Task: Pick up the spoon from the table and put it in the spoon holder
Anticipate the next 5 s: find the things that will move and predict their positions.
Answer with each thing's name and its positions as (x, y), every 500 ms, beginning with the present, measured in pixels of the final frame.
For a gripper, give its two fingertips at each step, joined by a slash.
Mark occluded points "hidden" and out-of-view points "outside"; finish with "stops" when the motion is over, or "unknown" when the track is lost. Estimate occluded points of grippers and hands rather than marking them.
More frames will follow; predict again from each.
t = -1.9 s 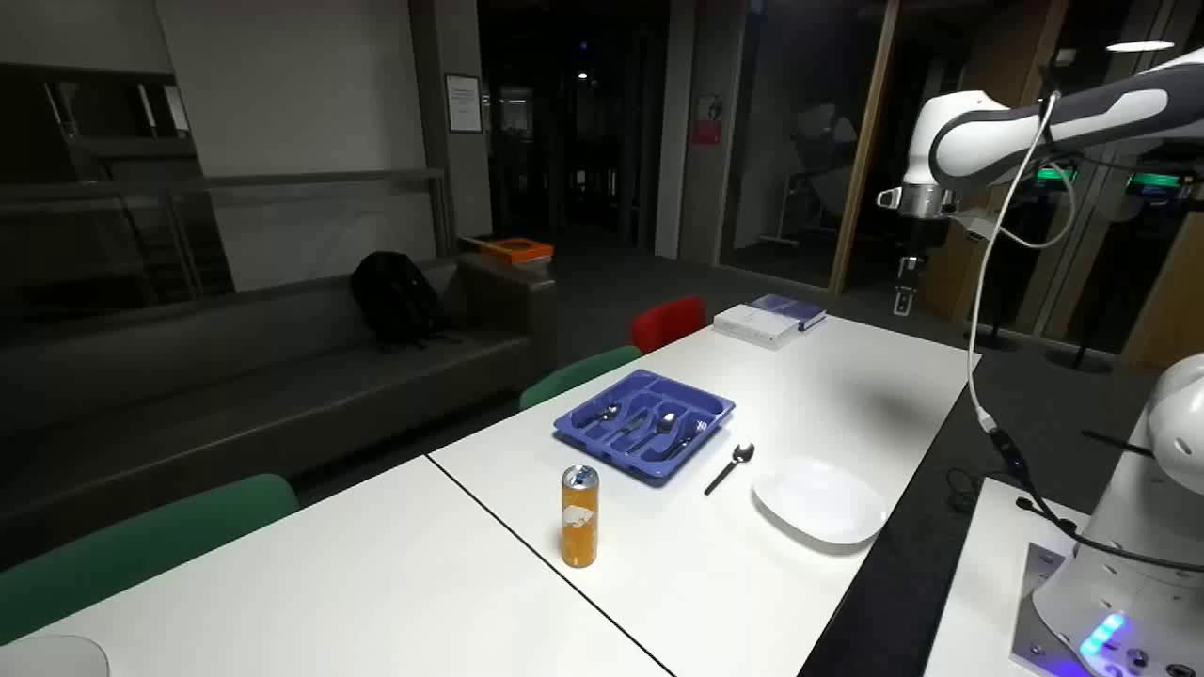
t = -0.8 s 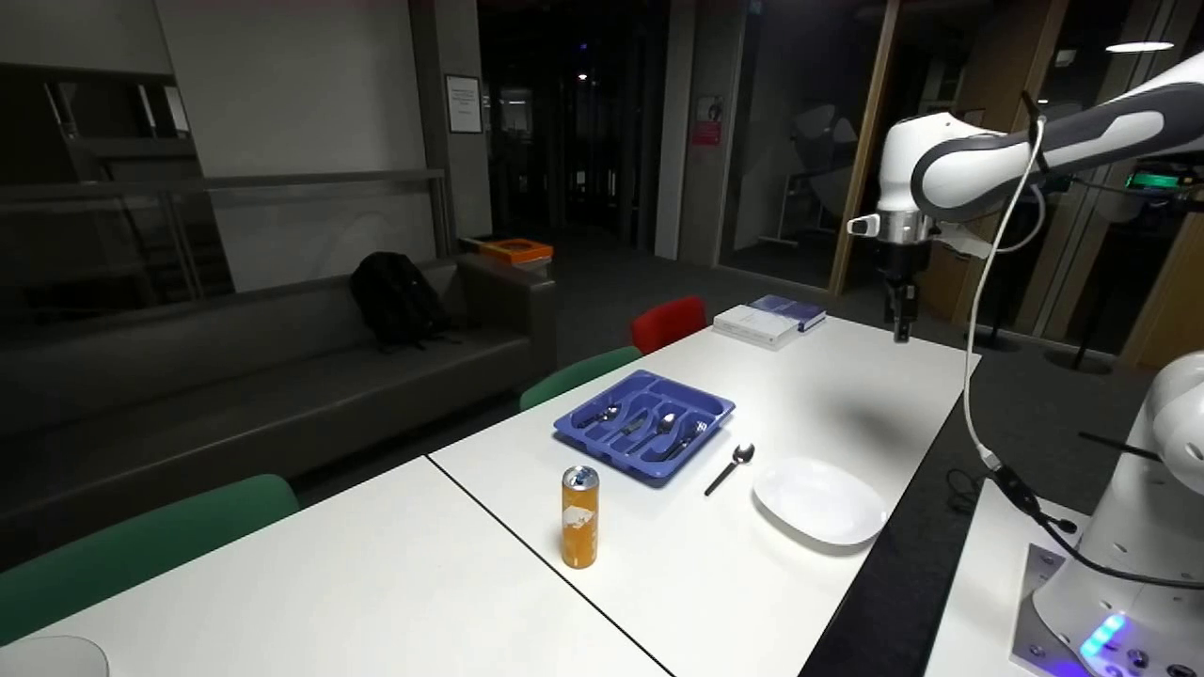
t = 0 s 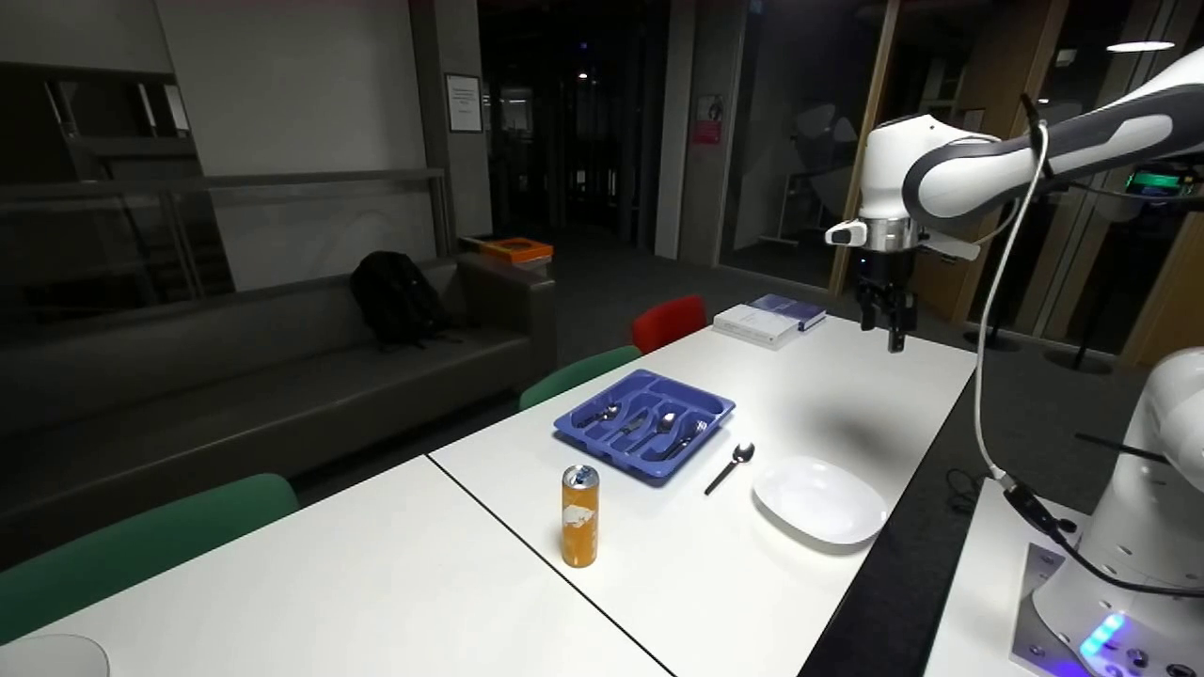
gripper: (867, 329)/(892, 351) (851, 339)/(894, 356) (837, 350)/(892, 361) (831, 347)/(886, 359) (793, 345)/(841, 365) (770, 379)/(816, 393) (754, 384)/(801, 393) (743, 382)/(789, 392) (717, 381)/(757, 392) (721, 409)/(761, 418) (715, 430)/(753, 441)

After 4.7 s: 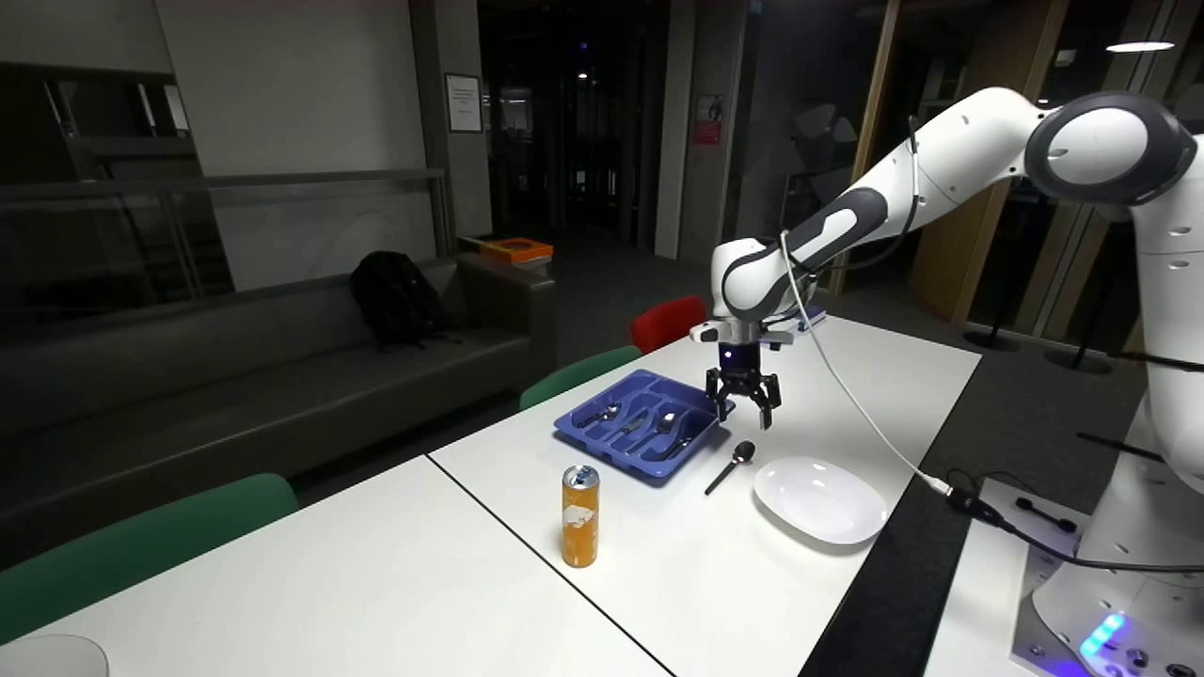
gripper: (723, 420)/(763, 428) (713, 432)/(751, 446) (717, 440)/(755, 454) (719, 447)/(750, 459) (723, 452)/(750, 462) (725, 454)/(751, 464) (727, 461)/(751, 470) (723, 463)/(747, 472) (721, 463)/(742, 472) stops

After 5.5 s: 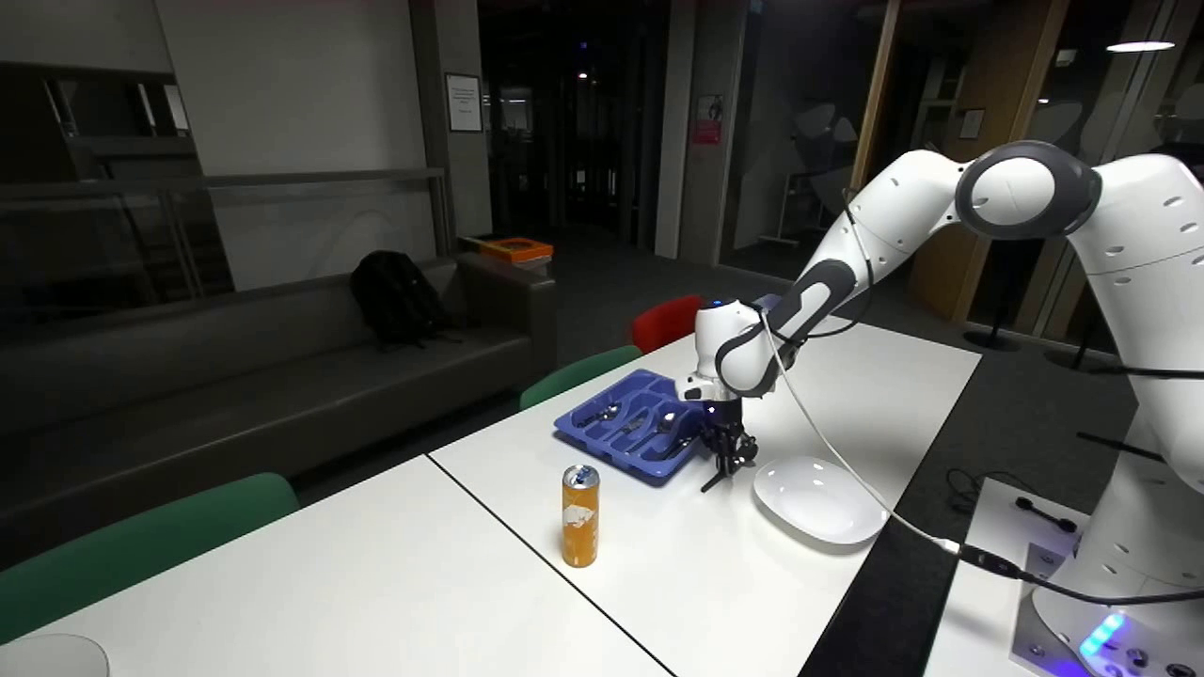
metal spoon: (730, 466) (728, 462) (729, 445) (722, 417) (700, 398) (675, 391) (658, 382) (654, 385) (649, 389) (656, 395) (658, 399)
gripper: (723, 470)/(728, 472) (722, 468)/(727, 470) (718, 452)/(722, 454) (719, 420)/(725, 422) (694, 401)/(700, 402) (671, 397)/(676, 398) (655, 385)/(660, 387) (652, 387)/(657, 389) (641, 389)/(646, 392) (651, 395)/(655, 397) (653, 402)/(657, 404)

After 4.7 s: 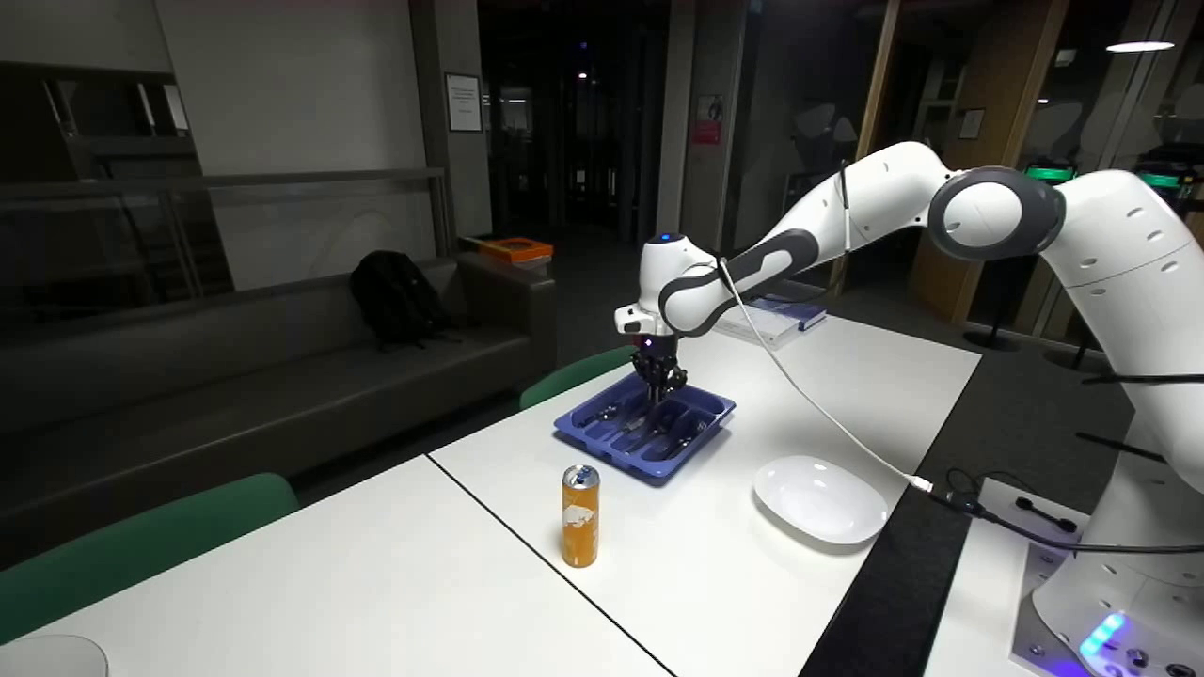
metal spoon: (658, 397) (658, 400) (658, 419) (653, 423) (649, 427) stops
gripper: (653, 398)/(658, 400) (653, 402)/(657, 404) (655, 419)/(660, 421) (652, 427)/(656, 429) (645, 431)/(649, 433) (640, 431)/(650, 435) (631, 421)/(659, 433) (616, 386)/(649, 402) (636, 371)/(668, 388) (660, 388)/(689, 409) (670, 403)/(690, 436)

